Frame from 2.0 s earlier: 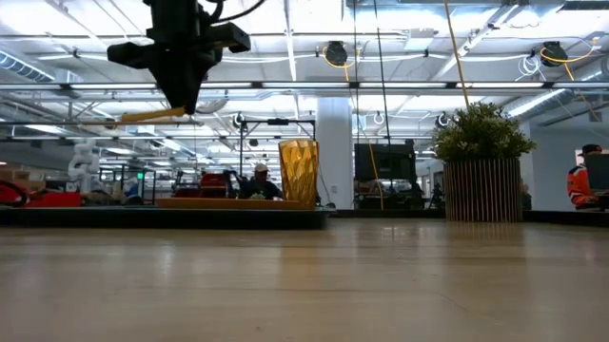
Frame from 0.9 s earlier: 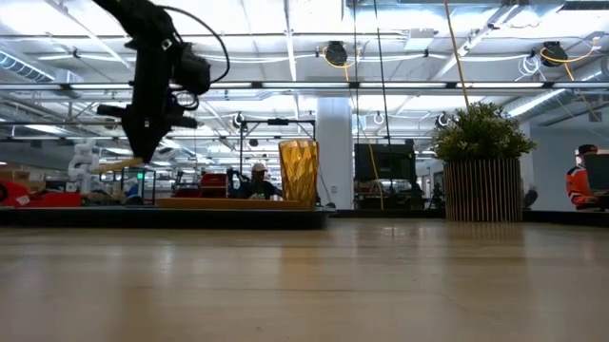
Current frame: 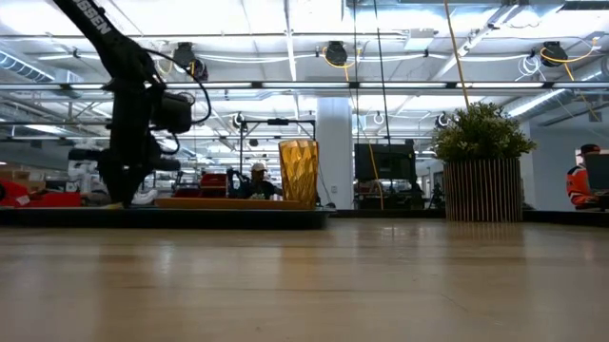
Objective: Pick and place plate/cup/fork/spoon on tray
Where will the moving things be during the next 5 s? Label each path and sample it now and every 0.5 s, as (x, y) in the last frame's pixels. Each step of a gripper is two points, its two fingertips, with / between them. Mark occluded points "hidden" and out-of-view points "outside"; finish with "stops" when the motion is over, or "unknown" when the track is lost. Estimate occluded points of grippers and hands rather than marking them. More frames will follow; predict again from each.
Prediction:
robot's left gripper: (119, 206)/(125, 207) (111, 214)/(117, 215) (115, 214)/(122, 215) (113, 209)/(130, 209) (136, 155)/(150, 152) (173, 97)/(181, 90) (203, 50)/(203, 50) (209, 57)/(209, 57) (216, 91)/(216, 91) stops
robot's right gripper: outside outside outside outside outside outside outside (406, 25)/(406, 25) (419, 75)/(419, 75) (431, 86)/(431, 86) (442, 76)/(442, 76)

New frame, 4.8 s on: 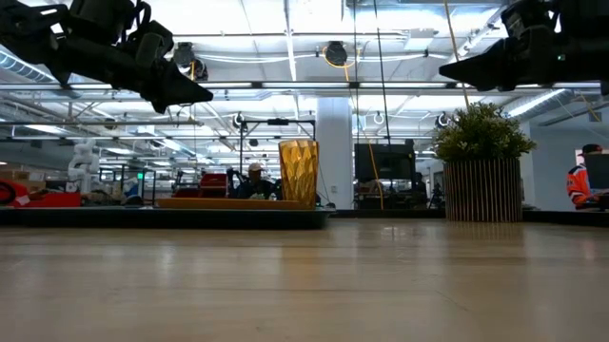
robot's left gripper: (214, 97)/(214, 97) (215, 91)/(215, 91) (214, 92)/(214, 92) (212, 97)/(212, 97) (213, 96)/(213, 96) (213, 97)/(213, 97) (213, 97)/(213, 97) (213, 97)/(213, 97) (213, 90)/(213, 90) (198, 99)/(198, 99) (171, 117)/(171, 117)
robot's right gripper: (439, 76)/(439, 76) (444, 83)/(444, 83) (447, 88)/(447, 88) (459, 95)/(459, 95) (464, 114)/(464, 114) (477, 110)/(477, 110) (482, 113)/(482, 113) (481, 112)/(481, 112) (478, 88)/(478, 88) stops

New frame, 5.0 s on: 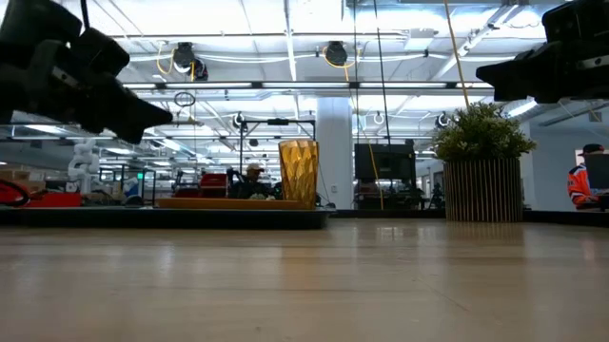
robot's left gripper: (171, 117)/(171, 117) (164, 83)/(164, 83) (148, 88)/(148, 88) (140, 76)/(140, 76) (136, 75)/(134, 74) stops

